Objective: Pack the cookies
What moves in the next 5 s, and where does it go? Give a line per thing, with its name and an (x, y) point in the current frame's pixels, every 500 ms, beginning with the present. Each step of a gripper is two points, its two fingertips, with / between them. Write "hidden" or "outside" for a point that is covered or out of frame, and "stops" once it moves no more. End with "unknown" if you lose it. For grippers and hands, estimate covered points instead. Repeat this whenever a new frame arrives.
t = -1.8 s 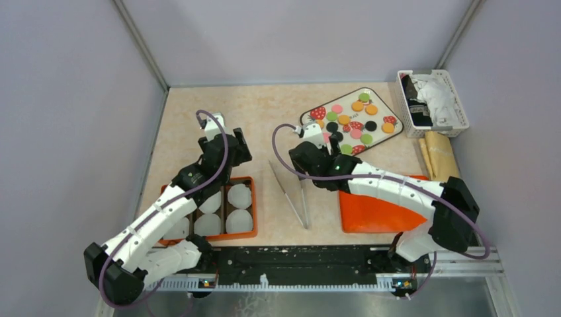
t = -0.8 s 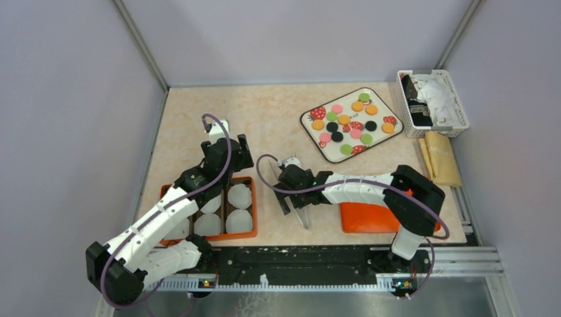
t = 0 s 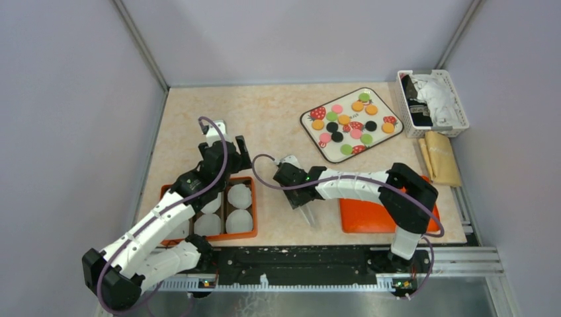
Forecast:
metal tongs: (296, 193) (297, 179) (302, 166) (313, 162) (319, 162) (325, 160) (330, 159) stops
orange box with paper cups: (209, 210) (209, 210) (209, 210) (208, 209) (223, 194) (251, 168) (254, 164) (254, 164) (254, 164) (255, 155) (255, 155)
robot's left gripper: (224, 157)/(246, 152) (223, 167)/(244, 162) (232, 183)/(233, 183) (232, 191)/(233, 191) (250, 163)/(250, 163) (273, 137)/(273, 137) (265, 137)/(266, 137) (236, 158)/(236, 158) (226, 154)/(226, 154) (227, 142)/(227, 142) (243, 135)/(243, 135)
robot's right gripper: (296, 201)/(305, 196) (290, 180)/(300, 174) (297, 173)/(305, 169) (309, 165)/(316, 162) (314, 169)/(321, 166) (322, 164)/(329, 161) (326, 160)/(334, 158) (327, 158)/(334, 156) (324, 161)/(331, 159) (331, 159)/(338, 158) (328, 164)/(335, 162)

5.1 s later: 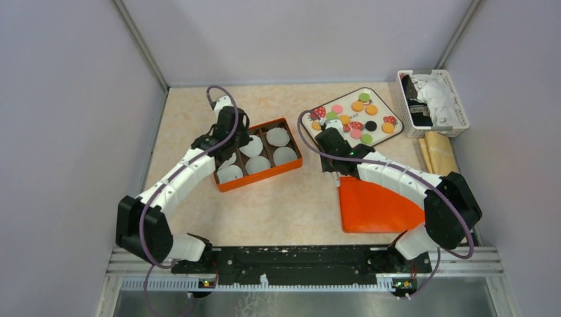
metal tongs: (330, 157) (331, 158) (331, 158) (330, 158) (330, 156) (325, 145) (302, 133) (289, 142) (288, 146) (288, 146) (318, 137)
pink cookie: hidden hidden hidden hidden hidden (314, 120) (291, 113) (277, 126) (275, 131) (277, 136) (277, 137)
robot's left gripper: (244, 135)/(244, 135) (241, 141)/(241, 141) (240, 143)/(240, 143) (239, 143)/(239, 142) (237, 144)/(238, 144) (229, 140)/(230, 139) stops
robot's right gripper: (327, 163)/(334, 162) (329, 164)/(336, 163) (329, 166)/(339, 165) (329, 166)/(339, 165) (326, 161)/(335, 160) (323, 152)/(331, 151) (302, 135)/(311, 133) (285, 150)/(293, 147) (286, 150)/(294, 147) (286, 149)/(295, 146) (316, 141)/(326, 140)

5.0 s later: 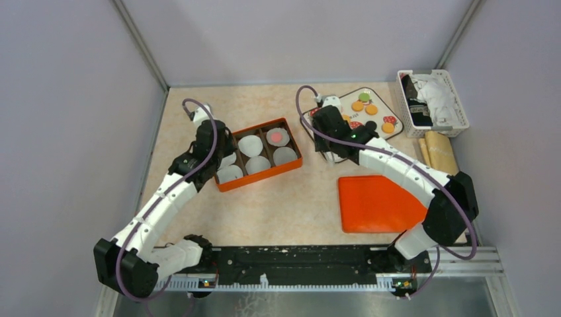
metal tongs: (321, 137) (325, 147) (322, 146) (318, 139) (313, 132) (293, 141) (271, 159) (268, 165) (266, 166) (262, 164) (261, 164)
orange cookie: hidden (317, 124) hidden hidden hidden (279, 121) (253, 143) (252, 145) (251, 146) (251, 146) hidden
robot's right gripper: (318, 142)/(328, 141) (321, 155)/(330, 153) (318, 148)/(328, 147) (316, 146)/(325, 145) (313, 135)/(322, 134) (288, 148)/(296, 145) (268, 165)/(276, 161) (263, 163)/(275, 157) (271, 151)/(285, 145) (271, 175)/(284, 166) (260, 174)/(273, 165)

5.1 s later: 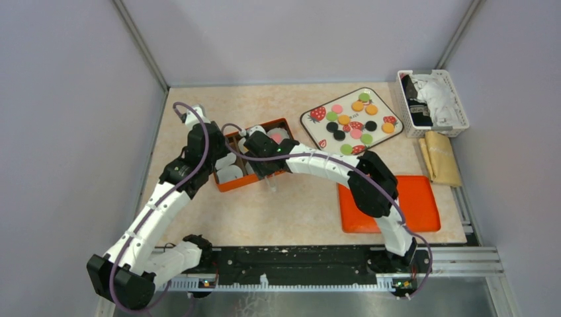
metal tongs: (260, 165) (262, 162) (270, 145) (304, 139) (330, 146) (338, 153) (340, 155) (340, 153) (337, 145) (299, 148) (267, 153)
black cookie: (339, 135) (339, 135) (339, 135) (339, 135) hidden hidden hidden hidden hidden (263, 134) (252, 138)
robot's left gripper: (219, 142)/(226, 139) (220, 144)/(226, 141) (202, 131)/(210, 127) (208, 131)/(215, 127) (215, 132)/(222, 129) (218, 133)/(225, 130) (218, 134)/(225, 130) (218, 134)/(225, 131) (216, 133)/(223, 129) (192, 128)/(197, 123) (191, 131)/(195, 127)
robot's right gripper: (261, 173)/(273, 165) (262, 168)/(272, 163) (272, 154)/(280, 150) (308, 143)/(315, 141) (332, 158)/(339, 157) (340, 165)/(347, 165) (339, 167)/(350, 166) (340, 163)/(349, 163) (336, 156)/(344, 156) (306, 155)/(314, 152) (258, 166)/(265, 161)

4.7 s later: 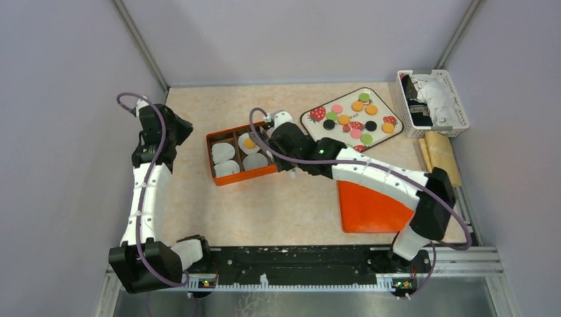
metal tongs: (276, 151) (258, 155) (245, 161) (247, 164) (247, 159) (266, 149) (296, 141) (328, 149) (330, 149) (327, 143) (321, 138)
black cookie: (263, 134) (242, 141) (227, 149) (232, 151) stops
black cookie: (329, 124) (329, 124) (329, 124) (329, 124) (329, 124) (329, 124) (329, 124) (329, 124) hidden hidden (312, 116)
robot's left gripper: (186, 128)/(190, 124) (192, 132)/(195, 127) (194, 133)/(198, 129) (194, 133)/(198, 128) (194, 131)/(198, 127) (194, 132)/(198, 127) (199, 132)/(203, 128) stops
robot's right gripper: (276, 160)/(284, 156) (251, 165)/(257, 160) (244, 169)/(250, 164) (248, 170)/(254, 166) (248, 170)/(255, 165) (245, 157)/(251, 153) (298, 147)/(306, 144) (330, 161)/(340, 159) (329, 159)/(338, 158) (327, 149)/(332, 149) (321, 144)/(328, 143)

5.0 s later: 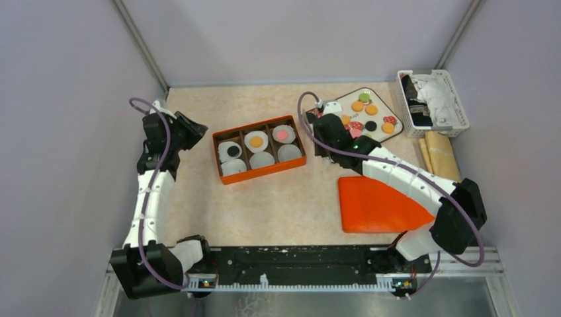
metal tongs: (321, 137) (270, 164) (255, 178) (252, 184) (253, 181) (279, 159) (336, 153) (343, 149) (343, 139) (347, 134) (348, 132)
black cookie: (312, 116) (250, 148) (236, 164) (231, 168) (236, 170) stops
robot's right gripper: (318, 144)/(325, 143) (269, 172)/(275, 168) (258, 188)/(263, 183) (254, 191)/(261, 186) (255, 188)/(262, 183) (276, 161)/(284, 157) (338, 162)/(346, 161) (341, 161)/(348, 161) (338, 148)/(347, 148) (346, 146)/(354, 146) (345, 139)/(353, 140)

